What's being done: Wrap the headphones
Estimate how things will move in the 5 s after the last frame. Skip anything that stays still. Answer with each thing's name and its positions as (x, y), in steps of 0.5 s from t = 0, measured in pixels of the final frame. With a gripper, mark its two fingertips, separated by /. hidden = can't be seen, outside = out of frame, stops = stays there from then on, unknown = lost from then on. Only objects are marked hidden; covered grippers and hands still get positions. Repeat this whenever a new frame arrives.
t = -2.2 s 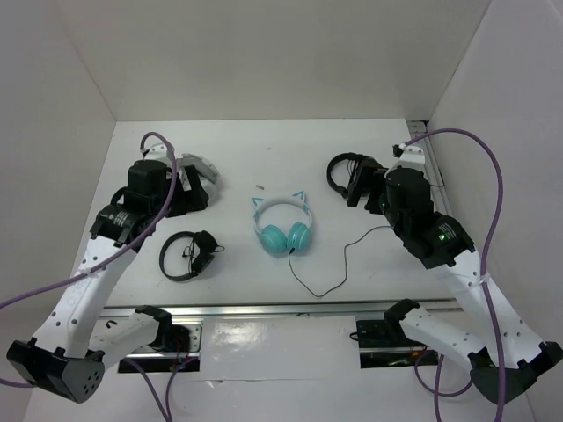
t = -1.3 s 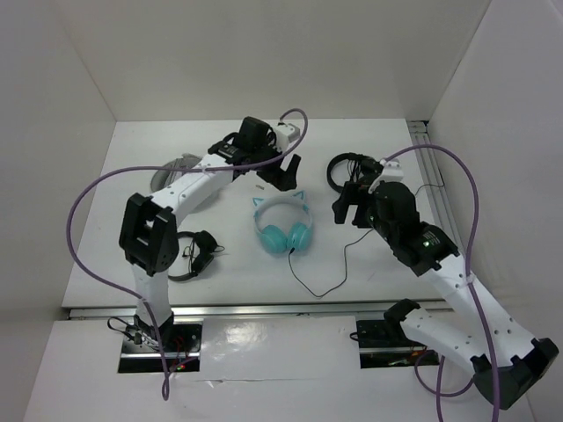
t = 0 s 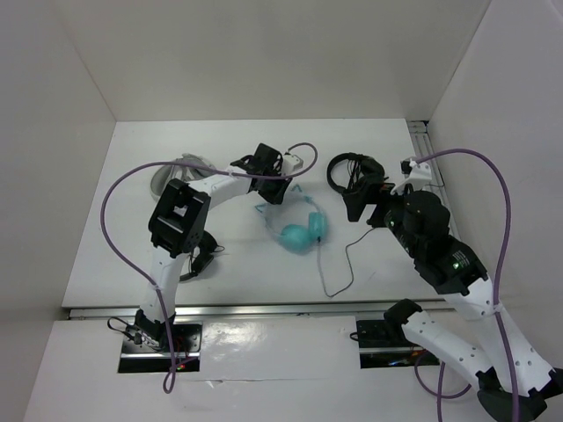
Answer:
teal cat-ear headphones: (292, 220) (291, 204) (280, 171) (259, 147) (231, 137) (218, 133) (215, 136) (211, 138) (213, 137) (241, 172) (282, 235)
robot's left gripper: (277, 200)/(281, 203) (273, 201)/(275, 203) (250, 164)/(254, 166) (207, 135)/(212, 135) (176, 134)/(182, 134) (172, 134)/(177, 133) (158, 137)/(164, 136) (158, 141)/(164, 140) (165, 139)/(170, 138) (208, 164)/(213, 165) (261, 197)/(264, 201)
robot's right gripper: (346, 196)/(377, 197) (349, 194)/(381, 196) (332, 204)/(360, 197) (306, 202)/(330, 190) (292, 210)/(312, 193) (306, 189)/(333, 176) (313, 184)/(331, 179) (313, 171)/(313, 171) (294, 194)/(294, 194) (300, 188)/(300, 188) (329, 168)/(329, 168)

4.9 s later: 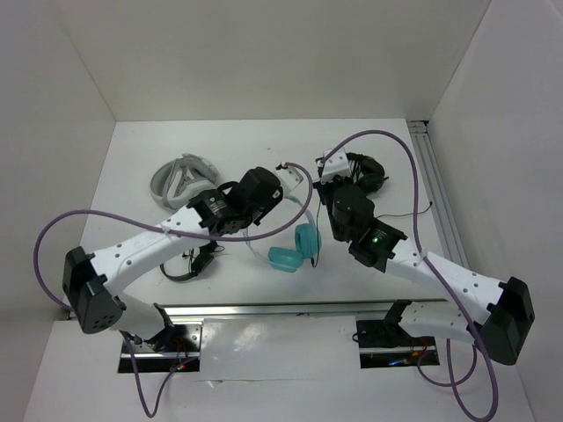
teal cat-ear headphones: (281, 233) (286, 241) (283, 228) (283, 215) (274, 162) (257, 133) (236, 135) (236, 152) (235, 164) (266, 215) (274, 224)
robot's left gripper: (256, 199)/(259, 202) (270, 204)/(273, 208) (261, 194)/(264, 198) (253, 181)/(257, 184) (227, 157)/(232, 158) (213, 127)/(218, 125) (193, 141)/(197, 140) (190, 158)/(195, 157) (194, 164)/(199, 164) (230, 202)/(234, 203) (237, 205)/(242, 207)
robot's right gripper: (329, 169)/(329, 169) (318, 174)/(318, 174) (312, 172)/(312, 172) (282, 180)/(294, 168) (266, 198)/(271, 192) (264, 216)/(264, 216) (251, 221)/(251, 221) (237, 229)/(237, 229) (258, 204)/(258, 204) (289, 174)/(289, 174) (303, 165)/(305, 164)

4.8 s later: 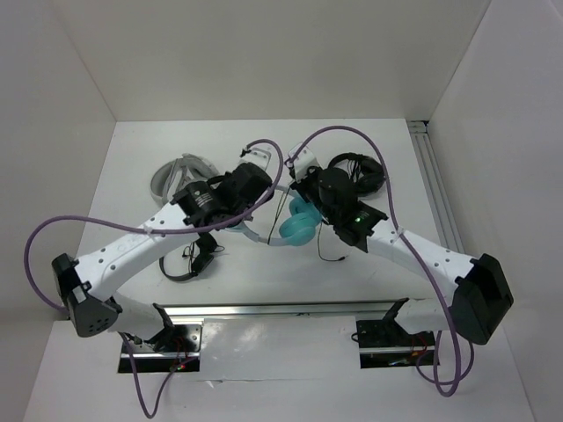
teal cat-ear headphones: (276, 216) (271, 235) (268, 220) (262, 202) (257, 192) (253, 186) (249, 176) (236, 153) (232, 153) (246, 180) (262, 215)
robot's left gripper: (239, 203)/(243, 204) (234, 209)/(238, 212) (230, 193)/(235, 195) (221, 178)/(226, 180) (211, 172)/(217, 173) (206, 168)/(211, 169) (202, 162)/(207, 163) (189, 151)/(194, 150) (178, 157)/(183, 155) (214, 170)/(218, 170) (232, 189)/(236, 191)
robot's right gripper: (299, 170)/(299, 170) (303, 161)/(305, 159) (273, 177)/(278, 171) (260, 171)/(266, 165) (257, 180)/(262, 176) (257, 189)/(261, 185) (261, 199)/(262, 198) (258, 210)/(259, 210) (241, 235)/(242, 234) (248, 221)/(250, 219) (280, 196)/(282, 195)

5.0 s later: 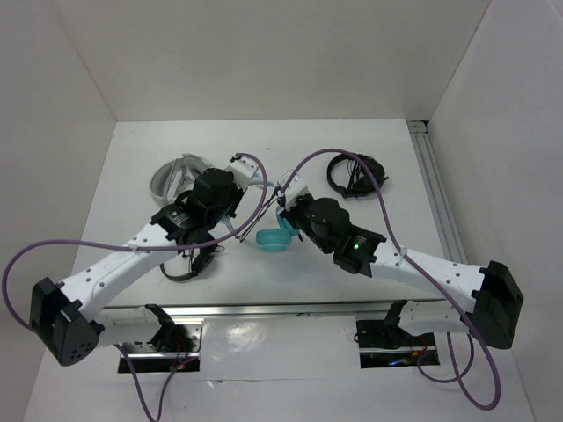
teal cat-ear headphones: (262, 216) (266, 227) (268, 220) (266, 224) (268, 227) (267, 222) (269, 199) (272, 187) (274, 179) stops
robot's left gripper: (232, 189)/(236, 191) (240, 196)/(244, 199) (244, 193)/(248, 196) (244, 195)/(247, 199) (244, 196)/(248, 199) (241, 196)/(245, 198) (237, 182)/(241, 183) (239, 182)/(243, 182) (244, 177)/(248, 176) (231, 180)/(255, 176) (218, 144)/(251, 138)
robot's right gripper: (282, 195)/(283, 194) (283, 195)/(285, 194) (287, 194)/(293, 189) (285, 200)/(294, 188) (291, 198)/(301, 185) (295, 190)/(315, 174) (303, 167)/(331, 156) (297, 178)/(324, 168) (289, 184)/(316, 172) (283, 190)/(309, 176) (309, 165)/(342, 157)

